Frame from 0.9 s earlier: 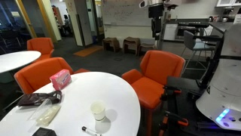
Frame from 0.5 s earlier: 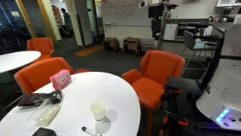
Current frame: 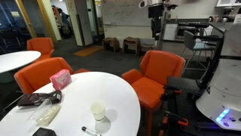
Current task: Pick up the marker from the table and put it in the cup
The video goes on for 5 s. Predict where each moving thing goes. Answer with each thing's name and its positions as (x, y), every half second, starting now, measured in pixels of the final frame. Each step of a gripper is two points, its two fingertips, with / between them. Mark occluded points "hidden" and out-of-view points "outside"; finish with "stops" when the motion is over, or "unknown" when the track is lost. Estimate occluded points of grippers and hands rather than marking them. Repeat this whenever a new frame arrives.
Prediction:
gripper: (153, 38)/(156, 40) (151, 43)/(155, 47) (146, 56)/(152, 62) (129, 72)/(132, 81) (122, 90)/(120, 102) (118, 96)/(115, 109) (119, 96)/(116, 110) (115, 105)/(111, 121) (108, 117)/(102, 134) (104, 125)/outside (99, 131)/outside

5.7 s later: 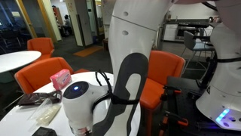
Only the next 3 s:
black and white marker: hidden (99, 119) (99, 112) (100, 102) (104, 104) (103, 106) (101, 108)
gripper: outside (100, 128)/(98, 132) (108, 106)/(107, 110) (106, 99)/(105, 102) (109, 102)/(108, 104) (108, 105)/(104, 110) (101, 101)/(92, 113)

